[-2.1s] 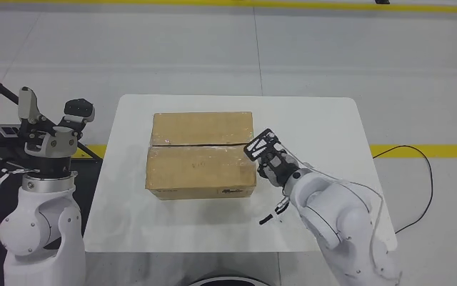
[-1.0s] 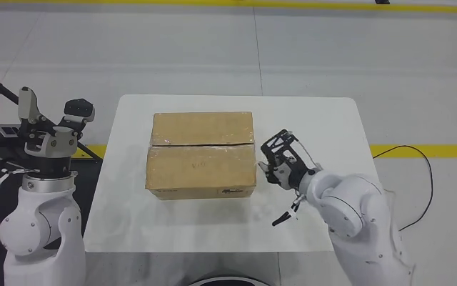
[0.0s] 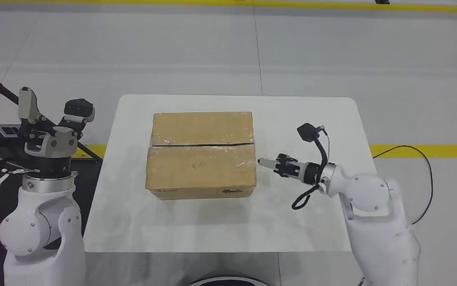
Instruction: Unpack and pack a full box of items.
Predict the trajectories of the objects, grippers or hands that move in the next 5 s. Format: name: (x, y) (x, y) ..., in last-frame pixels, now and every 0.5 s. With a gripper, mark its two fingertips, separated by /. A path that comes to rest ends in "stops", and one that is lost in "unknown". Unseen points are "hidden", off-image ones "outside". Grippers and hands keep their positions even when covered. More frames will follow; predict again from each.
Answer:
clear packing tape strip: (204, 154) (204, 154) (204, 154) (204, 154) (204, 154) (205, 152) (201, 150) (198, 148) (195, 147) (194, 147) (192, 146)
robot's left gripper: (85, 102)/(21, 91) (85, 102)/(21, 91) (85, 102)/(21, 91) (85, 102)/(21, 91) (85, 102)/(21, 91) (85, 102)/(21, 91) (88, 103)/(25, 91) (138, 125)/(78, 103) (150, 133)/(95, 109) (171, 148)/(140, 122) (175, 152)/(151, 126)
robot's right gripper: (258, 161)/(277, 161) (256, 162)/(261, 163) (254, 162)/(258, 163) (254, 161)/(260, 163) (253, 161)/(258, 163) (256, 158)/(256, 158) (248, 154)/(248, 154) (241, 151)/(241, 151) (234, 149)/(234, 149) (232, 150)/(232, 150) (228, 151)/(228, 150)

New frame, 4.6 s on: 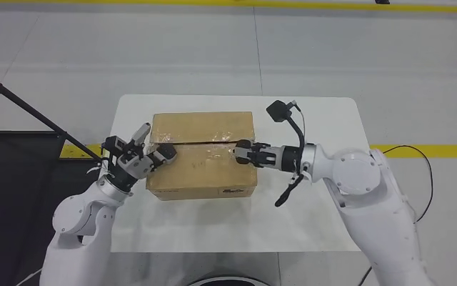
clear packing tape strip: (194, 147) (191, 145) (189, 144) (186, 142) (186, 142) (186, 139) (185, 134) (192, 135) (198, 137) (204, 142) (207, 145)
robot's left gripper: (173, 150)/(145, 124) (174, 152)/(150, 125) (173, 152)/(148, 125) (161, 147)/(133, 120) (161, 149)/(135, 122) (147, 141)/(113, 114) (156, 148)/(128, 121) stops
robot's right gripper: (232, 150)/(232, 150) (227, 150)/(227, 150) (221, 142)/(222, 141) (218, 139)/(218, 139) (216, 137)/(216, 137) (216, 134)/(217, 133) (213, 123)/(213, 122) (218, 119)/(218, 119) (242, 125)/(243, 125) (254, 132)/(254, 132) (261, 141)/(261, 141)

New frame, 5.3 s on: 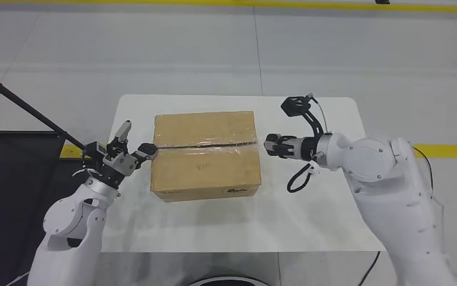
robot's left gripper: (154, 148)/(126, 121) (153, 150)/(125, 123) (152, 151)/(124, 124) (152, 152)/(124, 125) (151, 152)/(123, 125) (150, 152)/(122, 125) (143, 144)/(109, 118) (145, 152)/(117, 127) (156, 156)/(130, 130) (152, 155)/(124, 130) (147, 154)/(117, 129)
robot's right gripper: (263, 143)/(263, 143) (262, 142)/(262, 142) (262, 141)/(262, 141) (261, 142)/(262, 142) (258, 141)/(268, 140) (265, 129)/(272, 129) (243, 136)/(244, 136) (236, 138)/(237, 138) (213, 141)/(213, 141) (182, 143)/(182, 143) (162, 145)/(163, 145)

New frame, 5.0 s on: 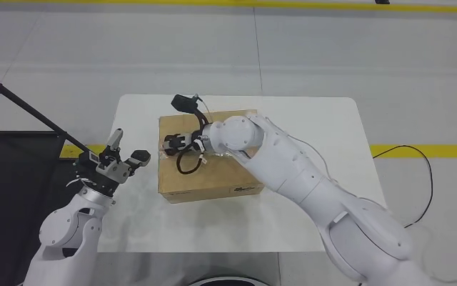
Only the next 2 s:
robot's right gripper: (162, 145)/(163, 145) (172, 142)/(173, 142) (207, 140)/(207, 140) (236, 137)/(236, 137) (258, 133)/(258, 133)

